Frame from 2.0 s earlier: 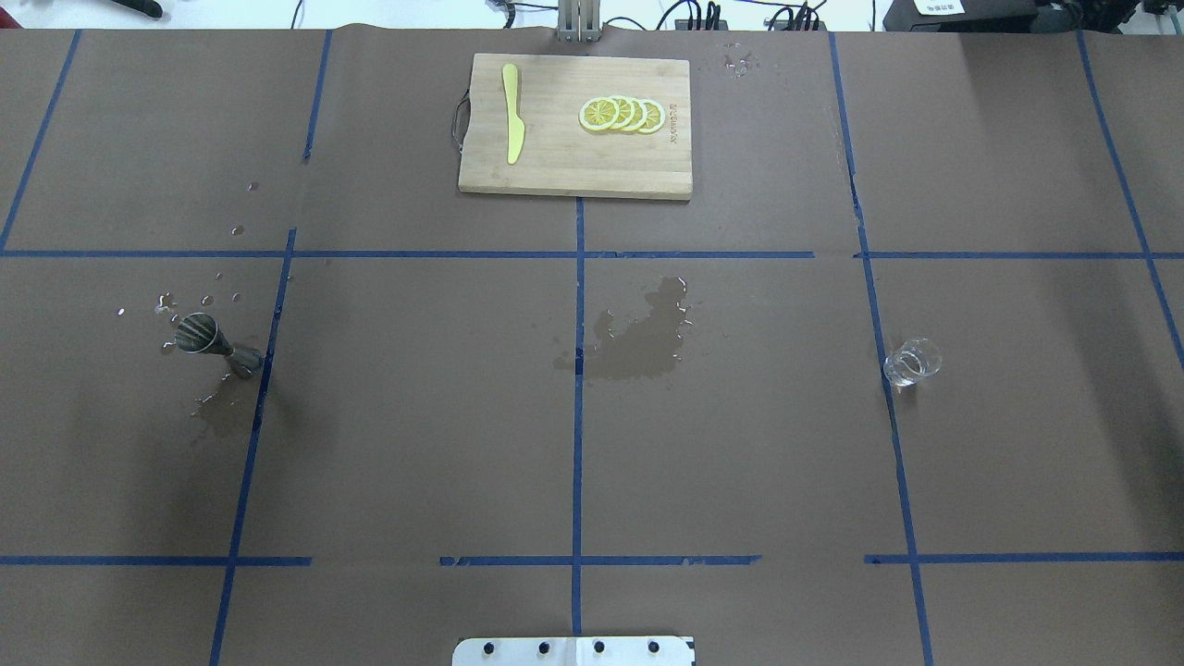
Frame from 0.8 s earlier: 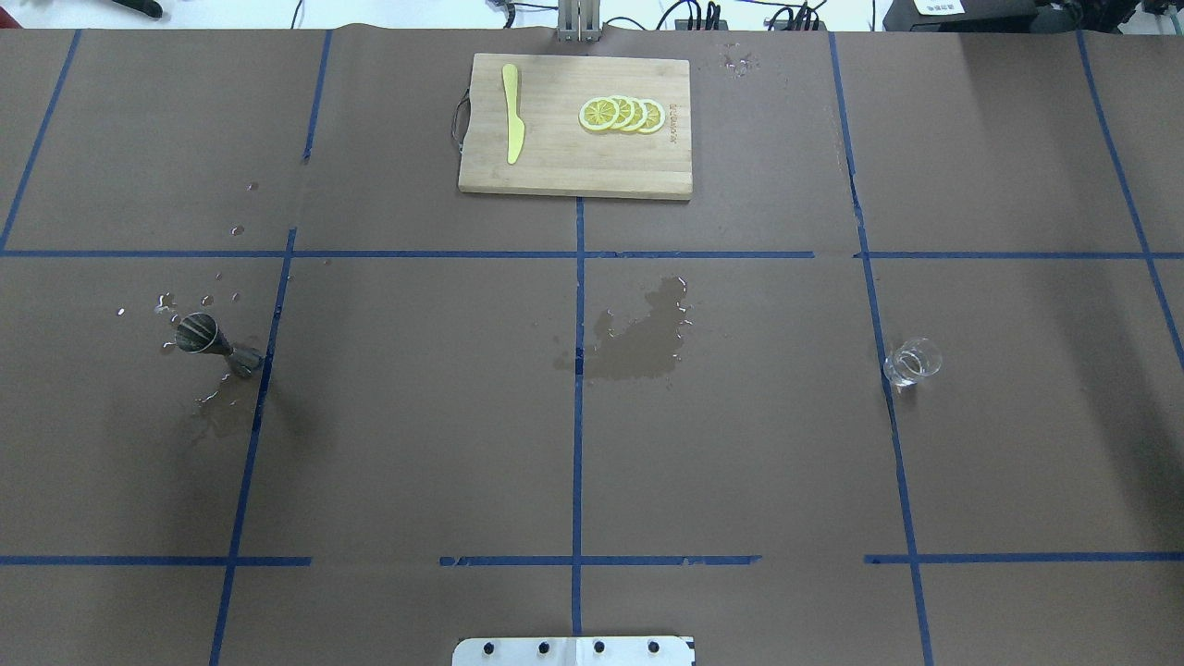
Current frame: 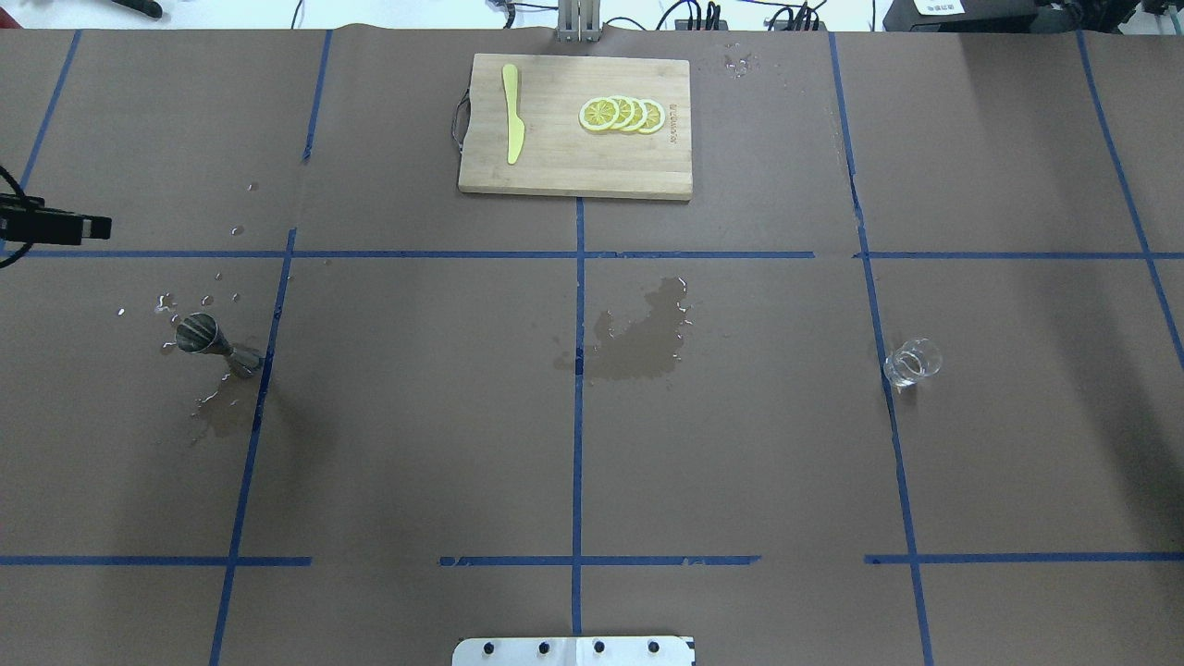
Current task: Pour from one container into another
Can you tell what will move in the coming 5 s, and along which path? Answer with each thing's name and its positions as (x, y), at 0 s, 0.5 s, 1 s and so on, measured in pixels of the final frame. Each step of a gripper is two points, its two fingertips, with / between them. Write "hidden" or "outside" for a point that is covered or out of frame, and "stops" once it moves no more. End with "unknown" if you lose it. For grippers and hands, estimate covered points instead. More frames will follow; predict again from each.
robot's left gripper: (50, 209)/(111, 228) (136, 264)/(205, 273) (120, 298)/(196, 298) (136, 322)/(213, 321) (134, 328)/(213, 329) (137, 346)/(215, 349) (159, 348)/(233, 349) (189, 344)/(262, 343) (190, 346)/(263, 345) (204, 347)/(271, 347) (211, 346)/(266, 347)

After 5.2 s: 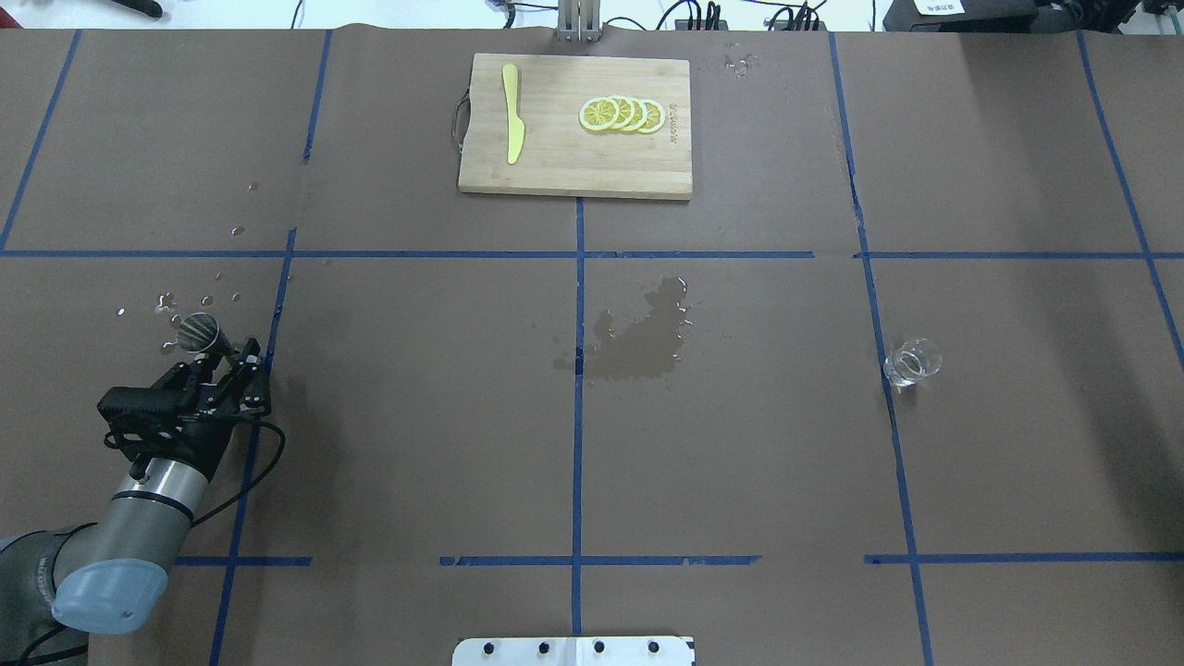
steel jigger: (218, 346) (222, 344) (276, 336) (339, 326) (401, 316) (430, 307) (459, 297) (474, 290) stops
robot's left gripper: (216, 341)/(263, 343) (224, 337)/(247, 338) (227, 325)/(243, 326) (274, 312)/(290, 313) (407, 309)/(423, 312) (451, 291)/(468, 295) (471, 287)/(487, 293) stops
robot's right gripper: outside outside outside outside (1078, 292)/(1136, 281) (992, 355)/(1054, 343) (926, 386)/(994, 378) (927, 384)/(1001, 381) (927, 379)/(1003, 377) (895, 392)/(968, 388) (893, 392)/(965, 389)

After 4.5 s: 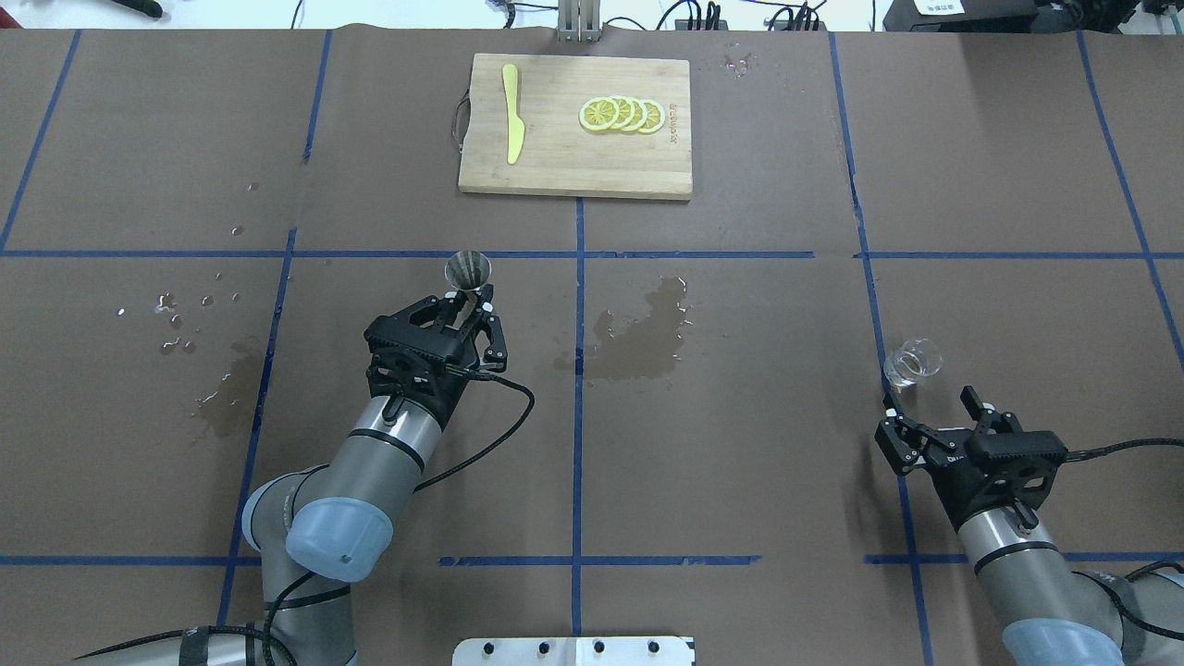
steel jigger: (474, 287) (474, 286) (474, 285) (474, 285) (474, 285) (474, 285) (478, 285) (482, 285) (495, 289) (517, 294) (534, 296)
small clear glass cup: (912, 364) (912, 364) (912, 364) (912, 364) (912, 364) (908, 361) (886, 341) (864, 322) (790, 288) (701, 248) (645, 224)
robot's left gripper: (474, 281)/(490, 286) (473, 280)/(489, 285) (473, 279)/(489, 284) (473, 278)/(489, 284) (474, 277)/(490, 283) (473, 277)/(490, 283) (473, 277)/(490, 283) (477, 278)/(494, 283) (499, 289)/(515, 295) (521, 293)/(536, 299) (534, 293)/(550, 300)
robot's right gripper: (894, 392)/(966, 388) (894, 392)/(966, 388) (891, 377)/(963, 375) (871, 369)/(940, 366) (874, 365)/(940, 360) (879, 361)/(936, 357) (885, 356)/(922, 354) (861, 327)/(899, 323) (766, 289)/(806, 280) (675, 246)/(719, 233) (623, 232)/(668, 217)

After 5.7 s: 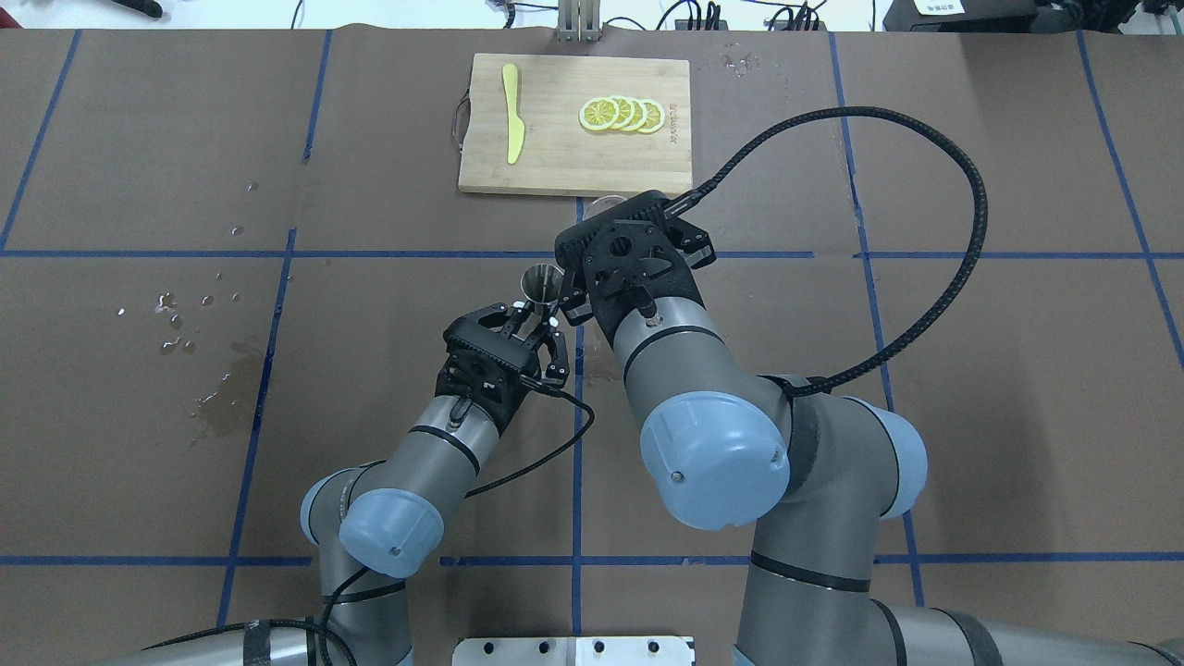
small clear glass cup: (609, 224) (602, 229) (594, 231) (589, 233) (582, 235) stops
robot's right gripper: (593, 238)/(636, 218) (578, 241)/(618, 218) (568, 245)/(606, 220) (577, 249)/(609, 218) (581, 250)/(608, 216) (580, 255)/(604, 220) (581, 250)/(601, 212) (583, 249)/(597, 210) (586, 247)/(594, 206) (584, 245)/(590, 204) (578, 245)/(582, 204)

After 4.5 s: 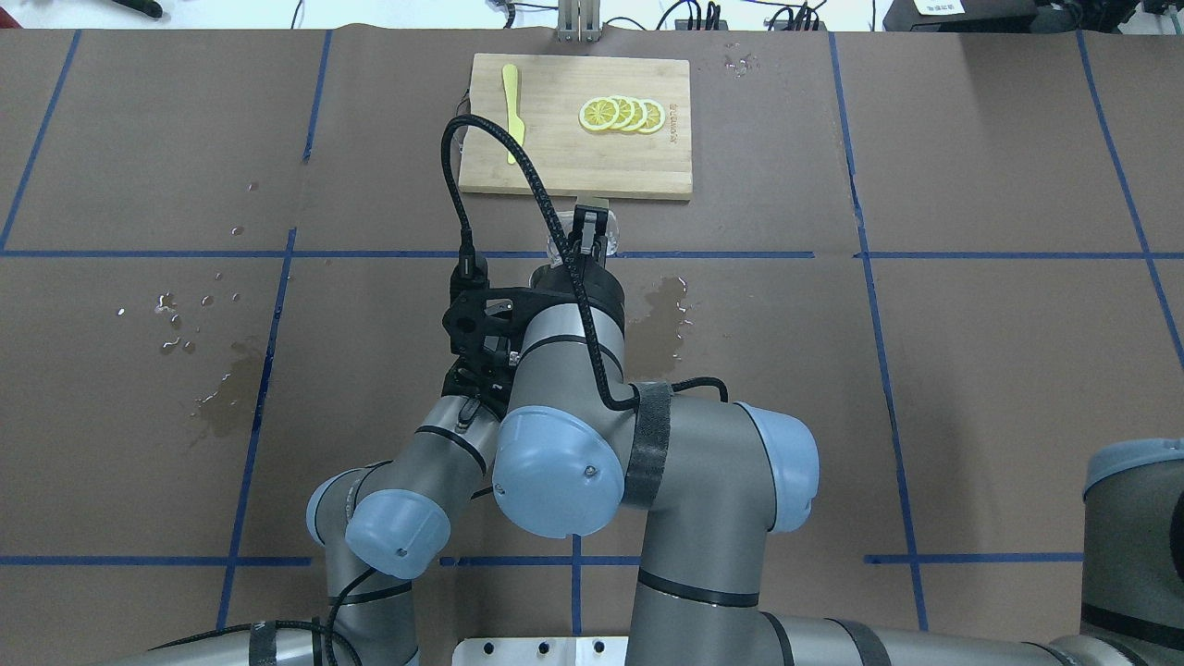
steel jigger: hidden hidden hidden hidden (542, 294) (482, 292) (343, 302) (213, 353) (161, 392) (156, 411) (173, 417)
small clear glass cup: (583, 233) (576, 232) (572, 237) (599, 222) (628, 207) (704, 216) (768, 231) stops
robot's left gripper: (549, 293)/(564, 301) (549, 293)/(564, 301) (550, 293)/(565, 301) (550, 292)/(565, 301) (542, 290)/(557, 299) (493, 284)/(509, 292) (339, 293)/(355, 300) (194, 348)/(210, 354) (174, 391)/(189, 395) (168, 403)/(183, 407) (182, 405)/(198, 409)
robot's right gripper: (584, 245)/(589, 203) (578, 246)/(582, 204) (569, 249)/(574, 207) (565, 233)/(582, 192) (611, 216)/(644, 182) (691, 230)/(735, 208) (745, 239)/(790, 222) stops

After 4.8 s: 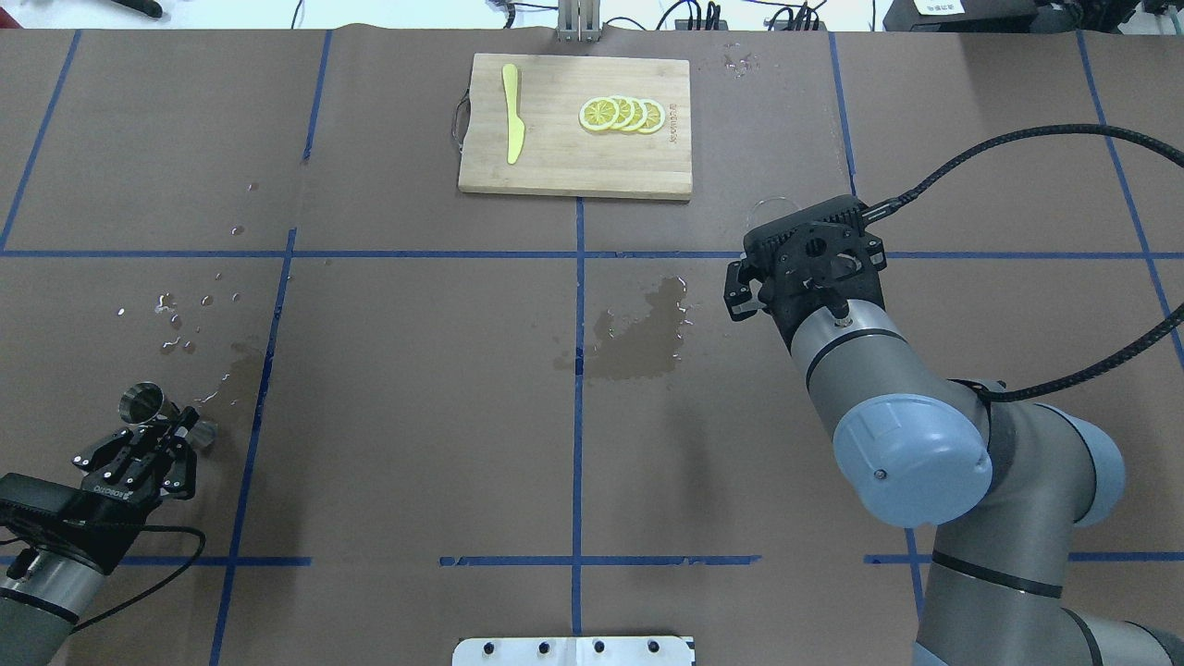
steel jigger: (166, 416) (183, 418) (198, 420) (210, 420) (207, 427) stops
robot's left gripper: (178, 405)/(194, 408) (194, 405)/(209, 409) (211, 407)/(226, 411) (212, 407)/(233, 413) (211, 407)/(236, 414) (205, 408)/(241, 419) (189, 417)/(254, 439) (183, 434)/(244, 462) (146, 453)/(202, 492) (81, 465)/(134, 510) (27, 429)/(80, 476)

